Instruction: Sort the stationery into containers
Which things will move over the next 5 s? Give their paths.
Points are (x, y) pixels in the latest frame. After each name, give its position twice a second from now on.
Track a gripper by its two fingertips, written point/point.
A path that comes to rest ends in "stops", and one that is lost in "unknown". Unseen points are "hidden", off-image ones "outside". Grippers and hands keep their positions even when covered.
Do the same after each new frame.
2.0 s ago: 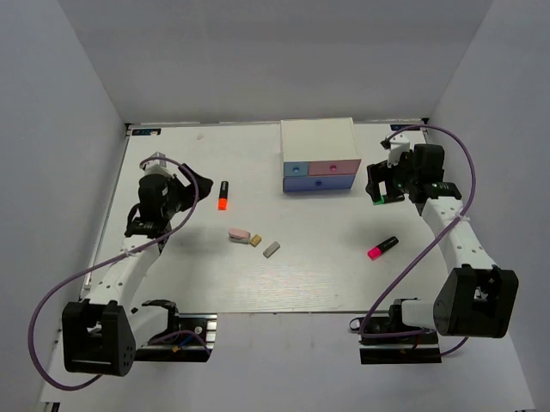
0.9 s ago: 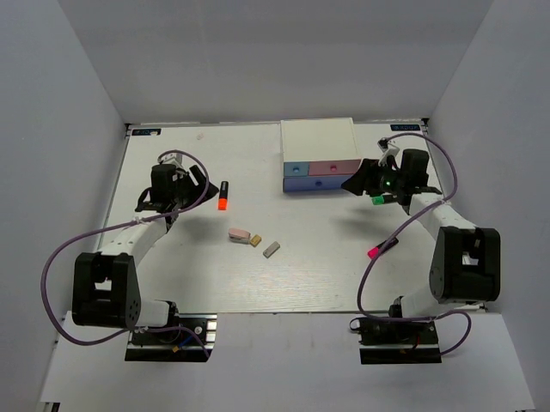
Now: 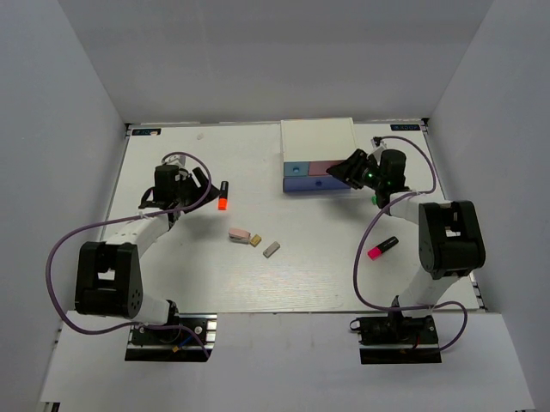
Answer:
orange highlighter: (223, 196) (223, 196) (223, 196) (223, 196) (223, 196) (227, 195) (272, 147) (323, 148) (331, 171) stops
robot's left gripper: (203, 200)/(219, 192) (204, 199)/(221, 191) (211, 199)/(227, 191) (214, 192)/(232, 186) (215, 196)/(228, 195) (223, 197)/(230, 197) (269, 145)/(275, 147) (324, 145)/(328, 150) (330, 153)/(341, 165) (322, 140)/(341, 154) (256, 185)/(282, 188)
robot's right gripper: (328, 170)/(334, 174) (331, 165)/(334, 167) (332, 172)/(334, 174) (334, 183)/(336, 185) (330, 188)/(341, 194) (330, 201)/(343, 204) (337, 218)/(337, 218) (354, 207)/(354, 207) (365, 209)/(376, 202) (373, 242)/(374, 228) (383, 265)/(377, 245)

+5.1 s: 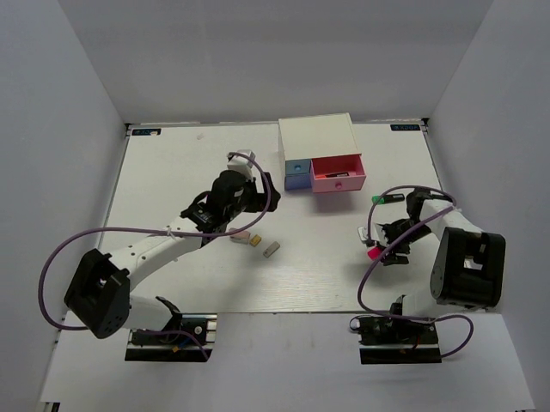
pink highlighter: (383, 248) (384, 240) (377, 190) (354, 161) hidden hidden hidden hidden hidden hidden hidden
green highlighter: (388, 199) (388, 199) (388, 199) (388, 199) (388, 199) (388, 199) (388, 199) (388, 198) (387, 188) (388, 157) (355, 159)
robot's left gripper: (253, 193)/(278, 194) (248, 201)/(273, 198) (253, 208)/(276, 206) (257, 210)/(280, 208) (258, 209)/(281, 207) (258, 209)/(281, 207) (259, 212)/(282, 210) (259, 213)/(281, 211) (259, 214)/(281, 212) (245, 227)/(269, 222) (241, 227)/(265, 223)
robot's right gripper: (383, 265)/(377, 245) (379, 252)/(378, 248) (366, 194)/(366, 186) (338, 164)/(340, 156) (338, 155)/(342, 141) (385, 153)/(388, 147) (385, 205)/(388, 183) (387, 206)/(386, 185) (387, 202)/(386, 196) (387, 158)/(390, 150) (348, 158)/(349, 150)

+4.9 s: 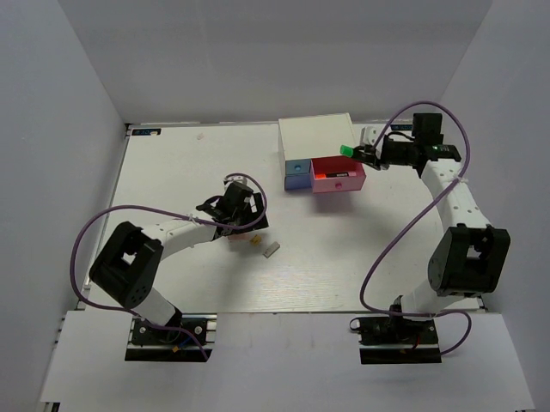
pink drawer: (338, 173) (338, 173) (338, 173) (338, 173) (336, 169) (335, 162) stops
green highlighter: (358, 155) (336, 174) (339, 168) (339, 167) hidden hidden hidden hidden hidden hidden hidden
robot's left gripper: (242, 228)/(266, 223) (242, 218)/(266, 213) (240, 220)/(264, 215) (240, 220)/(264, 215) (239, 220)/(263, 214) (244, 212)/(267, 208) (285, 181)/(294, 182) (291, 181)/(305, 183) (265, 201)/(279, 201) (246, 209)/(261, 207) (241, 211)/(256, 209)
robot's right gripper: (353, 158)/(354, 149) (332, 179)/(333, 158) (331, 168)/(331, 168) (328, 188)/(328, 188) (326, 177)/(326, 177) (322, 167)/(322, 167) (326, 163)/(326, 162) (317, 186)/(326, 162) (308, 196)/(314, 186) (300, 183)/(310, 181) (295, 174)/(305, 177)

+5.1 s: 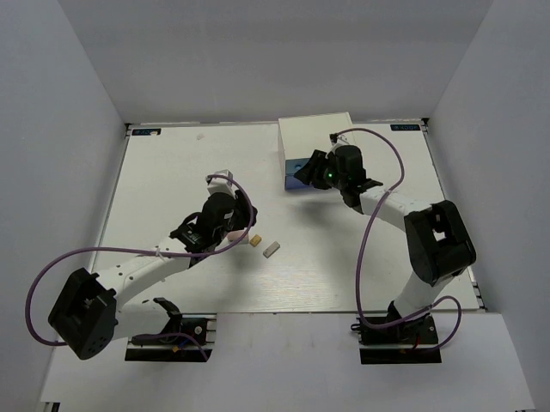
small light blue drawer: (297, 166) (297, 166) (297, 166) (298, 166) (300, 170) (302, 175) stops
robot's left gripper: (240, 212)/(255, 209) (240, 213)/(255, 210) (237, 217)/(252, 214) (235, 218)/(250, 215) (232, 229)/(247, 222) (236, 233)/(251, 220) (234, 244)/(249, 227) (232, 245)/(244, 230) (238, 231)/(238, 231) (255, 196)/(255, 196) (233, 230)/(254, 215)
robot's right gripper: (295, 174)/(305, 177) (294, 169)/(302, 172) (294, 167)/(301, 169) (295, 167)/(298, 169) (299, 181)/(302, 183) (302, 187)/(305, 189) (294, 194)/(311, 198) (300, 211)/(317, 207) (304, 215)/(319, 202) (310, 225)/(316, 213) (310, 229)/(319, 213)

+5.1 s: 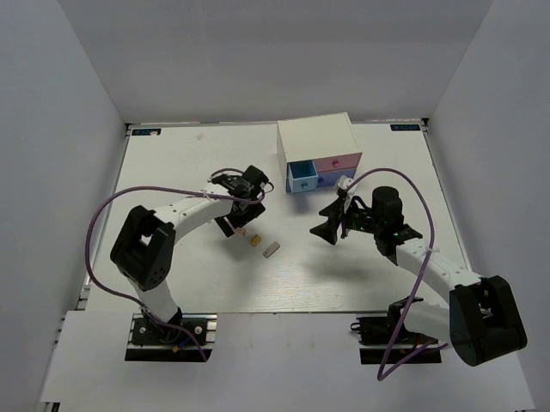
pink mini stapler: (235, 229) (235, 229) hidden (295, 167) (305, 161) (306, 164) (302, 170) (302, 169) hidden hidden hidden
robot's left gripper: (233, 232)/(254, 217) (232, 232)/(240, 226) (250, 200)/(258, 196) (292, 173)/(299, 175) (307, 157)/(314, 161) (302, 157)/(313, 164) (306, 153)/(306, 153) (261, 170)/(282, 172) (247, 208)/(268, 202) (251, 219)/(272, 216) (251, 227)/(270, 228)
robot's right gripper: (310, 229)/(319, 213) (311, 230)/(320, 214) (312, 228)/(320, 215) (314, 226)/(317, 219) (315, 230)/(320, 220) (315, 232)/(322, 219) (314, 214)/(314, 213) (308, 187)/(308, 186) (304, 172)/(307, 169) (302, 173)/(306, 167) (313, 199)/(329, 188)

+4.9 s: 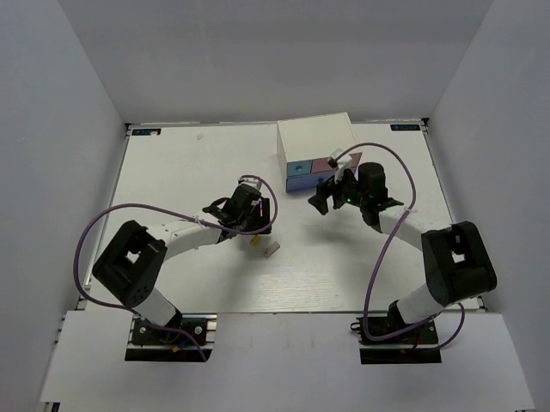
robot's left gripper: (251, 226)/(270, 227) (249, 228)/(268, 229) (248, 227)/(267, 228) (247, 228)/(266, 229) (247, 229)/(266, 229) (248, 230)/(267, 230) (249, 240)/(268, 242) (249, 236)/(263, 238) (260, 233)/(265, 234) (297, 189)/(301, 191) (305, 175)/(319, 181)
robot's right gripper: (309, 199)/(326, 185) (329, 191)/(339, 192) (323, 182)/(331, 186) (322, 177)/(328, 181) (321, 177)/(326, 181) (323, 183)/(326, 185) (327, 198)/(330, 199) (323, 199)/(333, 206) (327, 206)/(337, 211) (330, 216)/(330, 216) (327, 227)/(330, 223)

